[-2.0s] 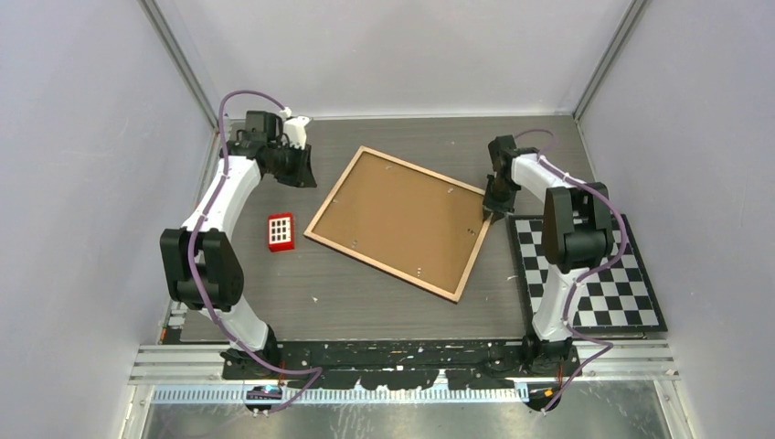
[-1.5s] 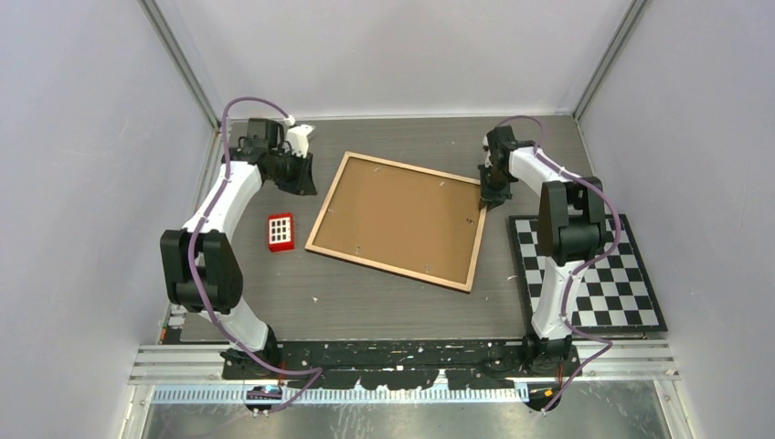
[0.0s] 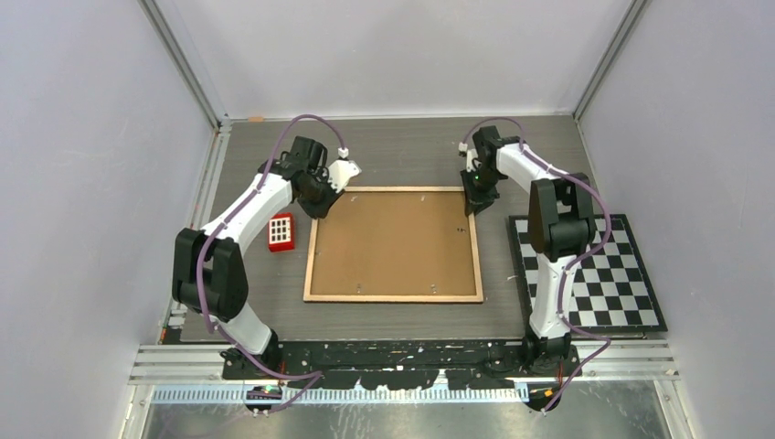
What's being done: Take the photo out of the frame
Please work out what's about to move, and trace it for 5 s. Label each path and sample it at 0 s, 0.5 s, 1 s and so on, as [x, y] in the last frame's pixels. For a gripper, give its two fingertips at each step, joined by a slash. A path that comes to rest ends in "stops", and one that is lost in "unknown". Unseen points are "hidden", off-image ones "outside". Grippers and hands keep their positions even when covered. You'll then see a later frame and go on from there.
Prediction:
orange-handled screwdriver: hidden hidden hidden hidden hidden hidden hidden hidden [359, 224] [369, 213] [380, 200]
robot's left gripper: [322, 211]/[325, 215] [319, 222]/[321, 225] [314, 233]/[316, 237] [313, 245]/[315, 249] [315, 248]/[317, 252] [317, 249]/[319, 252] [324, 239]/[327, 243] [331, 231]/[333, 235] [359, 223]/[362, 224] [374, 215]/[377, 216] [379, 209]/[381, 209]
robot's right gripper: [468, 215]/[472, 214] [468, 217]/[472, 217] [468, 217]/[473, 217] [468, 217]/[472, 217] [468, 217]/[472, 217] [468, 217]/[472, 217] [468, 217]/[472, 217] [463, 222]/[479, 222] [435, 208]/[450, 202] [396, 232]/[402, 221] [386, 222]/[387, 222]

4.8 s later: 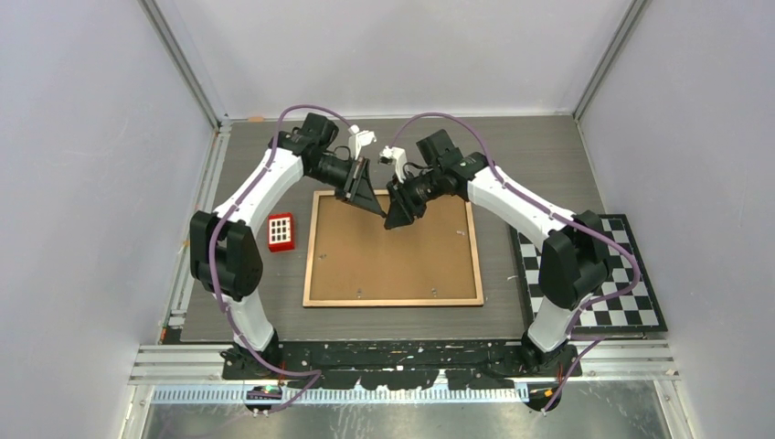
picture frame, black front and wooden back: [394, 247] [394, 247] [394, 247] [394, 247] [394, 247] [394, 247] [394, 247] [394, 247] [394, 243] [395, 227] [396, 208]
brown backing board: [394, 247] [394, 247] [394, 247] [394, 247] [394, 247] [394, 247] [394, 247] [394, 247] [394, 243] [395, 227] [396, 208]
orange-handled screwdriver: [374, 205] [391, 191] [484, 169] hidden hidden hidden [524, 184] [524, 184] [524, 184] hidden hidden
robot's left gripper: [379, 210]/[381, 210] [360, 197]/[378, 198] [332, 183]/[355, 188] [315, 181]/[342, 191] [312, 190]/[339, 200] [318, 200]/[341, 217] [345, 254]/[353, 283] [376, 271]/[373, 303] [385, 280]/[381, 306] [381, 254]/[381, 267] [387, 243]/[386, 259]
robot's right gripper: [386, 225]/[389, 221] [402, 211]/[403, 211] [491, 180]/[492, 180] [525, 196]/[525, 196] [528, 199]/[532, 199] [523, 196]/[536, 196] [510, 183]/[534, 183] [509, 162]/[541, 158] [508, 155]/[542, 155] [496, 176]/[526, 181] [486, 194]/[513, 205]

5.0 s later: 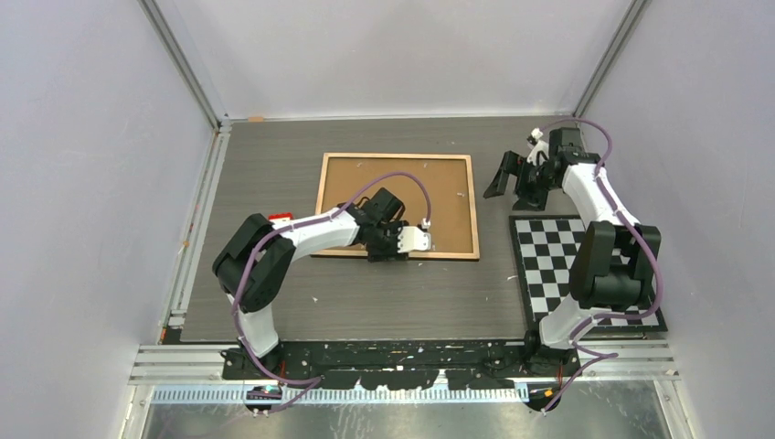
picture frame, black front and wooden back: [396, 206] [396, 206] [396, 206] [394, 201] [389, 197] [390, 198] [391, 198] [392, 200] [386, 208] [381, 217] [377, 223]
robot's left gripper: [387, 244]/[387, 259] [390, 254]/[390, 258] [392, 250]/[393, 254] [387, 233]/[389, 244] [386, 228]/[383, 262] [388, 216]/[385, 243] [391, 211]/[391, 219] [391, 204]/[390, 213] [381, 221]/[381, 230] stops
robot's right gripper: [485, 196]/[512, 207] [478, 215]/[499, 228] [469, 225]/[485, 242] [466, 225]/[468, 228] [462, 224]/[465, 230] [464, 226]/[468, 233] [467, 220]/[470, 228] [472, 205]/[488, 228] [487, 203]/[504, 210] [511, 243]/[523, 216] [493, 253]/[498, 213]

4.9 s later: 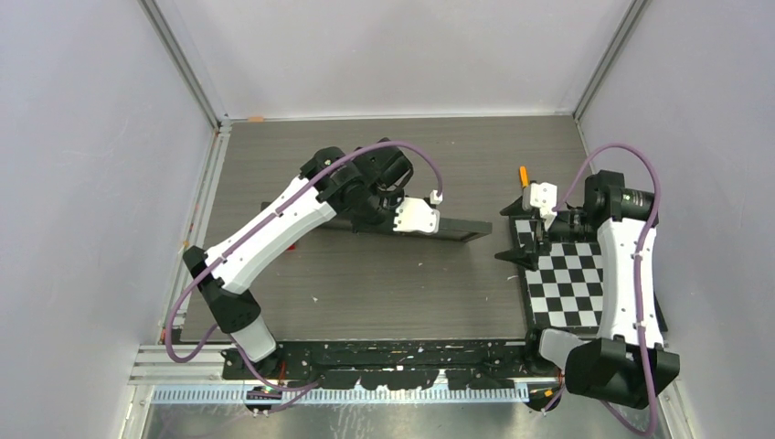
picture frame, black front and wooden back: [377, 223] [383, 221] [389, 218] [395, 216] [399, 219] [402, 221] stops
robot's left gripper: [377, 222]/[376, 231] [383, 220]/[382, 229] [385, 208]/[384, 216] [386, 160]/[396, 201] [341, 123]/[368, 158] [306, 147]/[339, 167] [300, 181]/[329, 190] [309, 186]/[335, 195] [316, 174]/[341, 182] [328, 176]/[350, 181] [331, 200]/[347, 204]
robot's right gripper: [495, 252]/[500, 212] [468, 242]/[474, 206] [461, 222]/[462, 212] [462, 204]/[464, 196] [476, 195]/[479, 195] [474, 215]/[477, 220] [474, 224]/[478, 230] [475, 212]/[493, 230] [489, 214]/[514, 231] [466, 232]/[493, 248] [461, 223]/[488, 238]

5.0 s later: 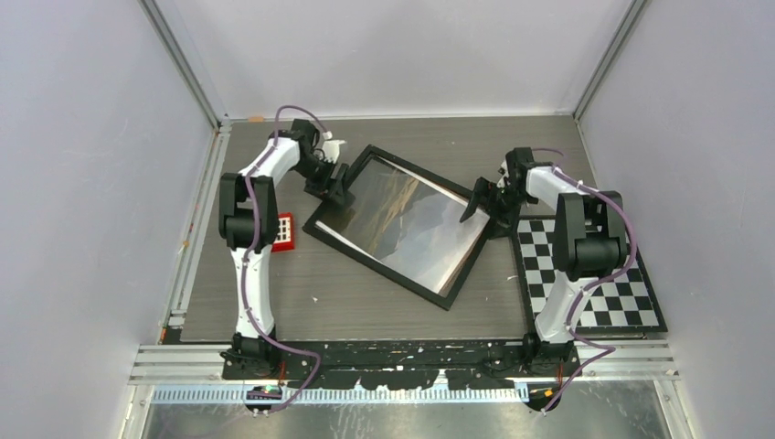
robot's left gripper: [331, 202]/[346, 206] [327, 235]/[342, 243] [323, 172]/[341, 189] [350, 159]/[369, 174] [362, 158]/[382, 169] [363, 161]/[383, 170] [364, 161]/[384, 169] [366, 175]/[381, 184] [346, 200]/[360, 208] [334, 228]/[349, 236] [330, 206]/[348, 211]
robot's right gripper: [461, 222]/[488, 237] [461, 197]/[488, 209] [458, 192]/[486, 201] [463, 229]/[491, 229] [455, 281]/[465, 270] [461, 293]/[463, 290] [465, 296]/[466, 295] [472, 272]/[472, 270] [479, 251]/[479, 250] [479, 235]/[480, 230] [479, 245]/[491, 224]

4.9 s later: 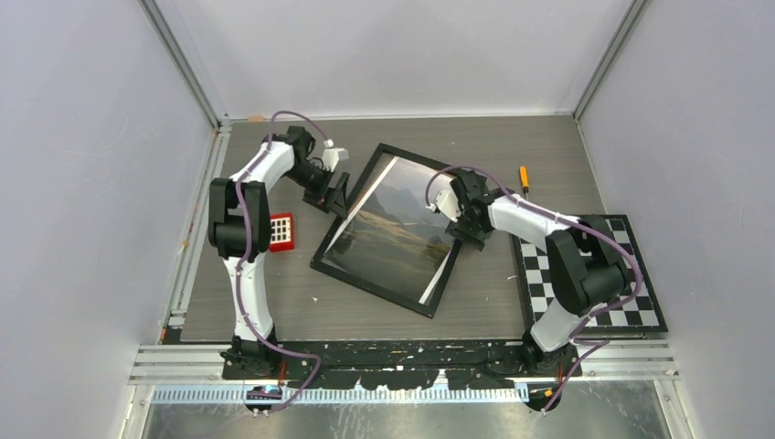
robot's left gripper: [330, 212]/[348, 216] [335, 188]/[355, 193] [347, 181]/[366, 186] [372, 176]/[389, 185] [349, 190]/[368, 193] [336, 229]/[354, 231] [337, 260]/[355, 262] [333, 239]/[351, 239] [334, 236]/[351, 235] [341, 229]/[355, 228] [344, 221]/[358, 220]
robot's right gripper: [478, 244]/[489, 223] [464, 223]/[494, 218] [455, 217]/[480, 232] [452, 214]/[475, 232] [451, 212]/[472, 231] [446, 204]/[464, 225] [433, 193]/[454, 209] [437, 197]/[460, 209] [456, 220]/[477, 231] [456, 227]/[467, 233] [457, 220]/[466, 225]

